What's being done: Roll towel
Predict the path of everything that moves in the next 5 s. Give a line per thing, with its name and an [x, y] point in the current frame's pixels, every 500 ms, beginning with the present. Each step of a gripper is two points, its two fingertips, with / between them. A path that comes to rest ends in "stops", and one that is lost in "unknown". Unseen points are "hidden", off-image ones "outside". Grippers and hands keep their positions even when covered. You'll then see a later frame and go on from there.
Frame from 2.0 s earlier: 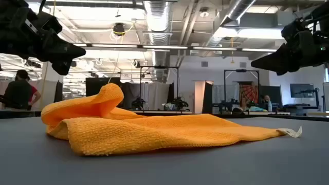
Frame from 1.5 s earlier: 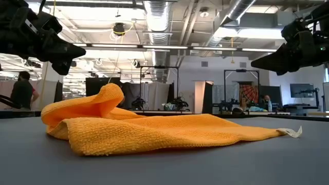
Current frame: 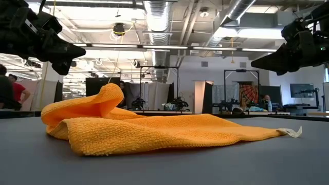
robot's left gripper: [84, 53]/[84, 53] [85, 53]/[85, 53] [89, 54]/[89, 54] [92, 44]/[92, 44] [98, 32]/[98, 32] [109, 18]/[109, 18] [117, 42]/[112, 38] [123, 85]/[112, 77] [115, 95]/[106, 90] [113, 108]/[108, 104] [112, 94]/[112, 94]
robot's right gripper: [253, 70]/[252, 70] [252, 68]/[252, 68] [251, 44]/[250, 46] [247, 46]/[246, 48] [220, 50]/[220, 51] [190, 53]/[190, 54] [205, 59]/[204, 61] [226, 64]/[224, 66] [222, 65]/[220, 67] [212, 68]/[210, 70] [207, 69]/[207, 71]

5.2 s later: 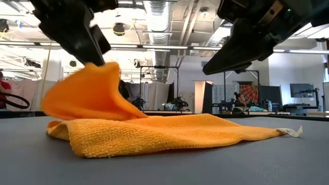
orange towel: [135, 122] [129, 122] [128, 122] [128, 122] [129, 116] [139, 94] [154, 73] [161, 60] [174, 70] [160, 109] [156, 124]
robot's left gripper: [102, 65]/[102, 65] [73, 69]/[73, 69] [73, 70]/[73, 70] [73, 70]/[73, 70] [69, 67]/[69, 67] [90, 5]/[90, 5] outside outside outside [110, 71]/[110, 71] [82, 101]/[82, 101]
robot's right gripper: [202, 72]/[201, 73] [185, 95]/[183, 93] [171, 126]/[168, 116] [170, 127]/[167, 120] [172, 101]/[172, 100] [195, 15]/[195, 15] outside outside outside [189, 84]/[191, 84] [191, 87]/[193, 90]

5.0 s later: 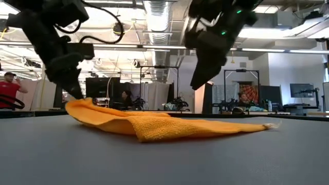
orange towel: [156, 124] [151, 124] [148, 124] [148, 124] [149, 124] [161, 126] [204, 131] [209, 132] [209, 132] [209, 127] [208, 122]
robot's left gripper: [82, 101]/[82, 101] [69, 105]/[69, 106] [65, 85]/[66, 86] [131, 92]/[131, 92] [146, 116]/[146, 116] [126, 124]/[126, 124] [117, 101]/[117, 101] [150, 101]/[151, 101] [155, 111]/[160, 112] [151, 122]/[155, 124] [151, 113]/[151, 113]
robot's right gripper: [191, 87]/[193, 90] [198, 97]/[200, 101] [206, 142]/[209, 140] [207, 144]/[210, 141] [222, 155]/[222, 152] [252, 159]/[248, 155] [304, 141]/[292, 140] [271, 100]/[271, 102] [297, 127]/[300, 121] [300, 145]/[305, 141] [314, 134]/[314, 134]

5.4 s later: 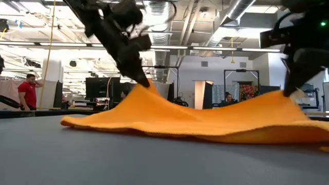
orange towel: [208, 118] [174, 96] [163, 67] [172, 49] [170, 98] [172, 103] [173, 109] [174, 115] [174, 122] stops
robot's left gripper: [148, 84]/[148, 84] [133, 34]/[133, 34] outside outside [113, 46]/[113, 46] [98, 84]/[98, 84] [85, 87]/[84, 86] [71, 92]/[65, 89] [95, 84]/[91, 81] [97, 97]/[96, 94] [98, 114]/[96, 111]
robot's right gripper: [287, 97]/[287, 97] [255, 63]/[255, 63] outside outside [254, 72]/[254, 72] [263, 92]/[262, 92] [278, 95]/[274, 93] [295, 102]/[286, 99] [269, 99]/[267, 96] [239, 105]/[238, 105] [248, 122]/[247, 123]

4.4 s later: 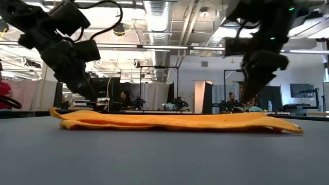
orange towel: [174, 122] [174, 122] [172, 121] [200, 110] [213, 107] [215, 108] [218, 108] [189, 100] [207, 34] [184, 61] [155, 107]
robot's left gripper: [96, 99]/[94, 96] [96, 108]/[94, 105] [107, 123]/[107, 123] [120, 62]/[120, 62] [124, 69]/[124, 68] [143, 116]/[146, 113] [143, 128]/[144, 127] [140, 61]/[140, 61] outside outside [99, 73]/[99, 73]
robot's right gripper: [242, 105]/[241, 103] [247, 117]/[246, 118] [252, 126]/[252, 126] [241, 85]/[241, 85] [238, 77]/[238, 77] [239, 82]/[239, 82] [243, 84]/[243, 84] [260, 85]/[260, 85] outside/[274, 1] outside [240, 109]/[240, 109]

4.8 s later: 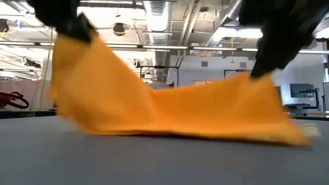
orange towel: [163, 103] [142, 112] [150, 119] [153, 122] [153, 122] [154, 122] [163, 122] [175, 122] [187, 122] stops
robot's left gripper: [94, 48]/[94, 48] [107, 81]/[107, 81] [102, 90]/[102, 90] [89, 99]/[89, 99] [119, 76]/[118, 73] [130, 102]/[129, 100] [137, 74]/[134, 70] [135, 75]/[131, 71] [128, 79]/[124, 76] [124, 83]/[120, 80] [129, 77]/[126, 73]
robot's right gripper: [253, 86]/[253, 86] [229, 118]/[231, 117] [224, 106]/[228, 107] [224, 101]/[228, 102] [226, 110]/[228, 110] [237, 128]/[238, 127] [241, 87]/[241, 89] [260, 112]/[261, 112] [267, 113]/[268, 112] [261, 104]/[262, 99] [246, 94]/[247, 92]

